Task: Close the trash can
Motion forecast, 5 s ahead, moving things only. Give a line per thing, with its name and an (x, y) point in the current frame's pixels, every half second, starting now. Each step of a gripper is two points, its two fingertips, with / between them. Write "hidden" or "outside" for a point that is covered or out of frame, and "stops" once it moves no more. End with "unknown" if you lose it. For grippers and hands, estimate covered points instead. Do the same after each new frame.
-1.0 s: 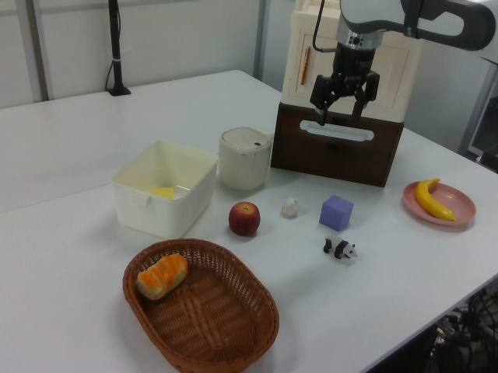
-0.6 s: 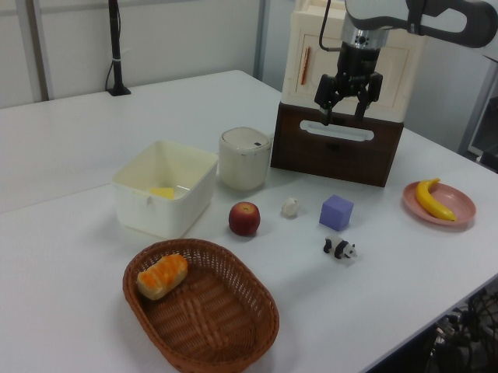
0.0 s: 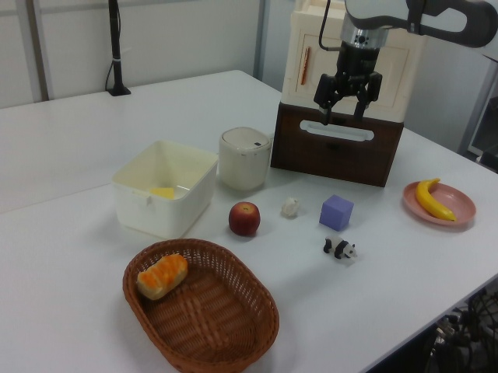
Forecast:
gripper: (356, 119)/(325, 123) (355, 119)/(324, 123) (355, 120)/(324, 123) (355, 120)/(324, 123) (355, 120)/(324, 123) (355, 120)/(324, 123) (355, 120)/(324, 123) (355, 119)/(324, 123) (354, 119)/(323, 123) (350, 119)/(319, 123) (310, 126)/(295, 128)

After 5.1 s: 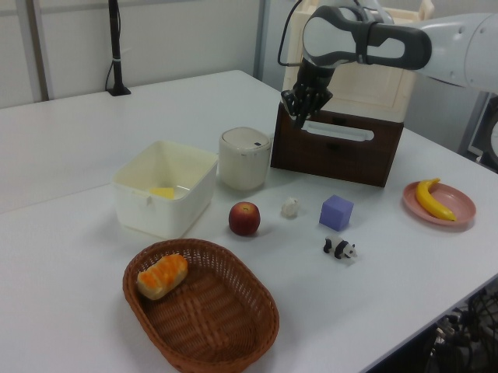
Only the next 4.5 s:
gripper: (300, 126)/(293, 126) (274, 113)/(274, 113) (267, 121)/(266, 121) (266, 128)/(266, 128) (263, 137)/(263, 137) (261, 139)/(260, 139) (261, 132)/(260, 132) (280, 116)/(258, 119) (320, 116)/(289, 122) (340, 112)/(307, 116)

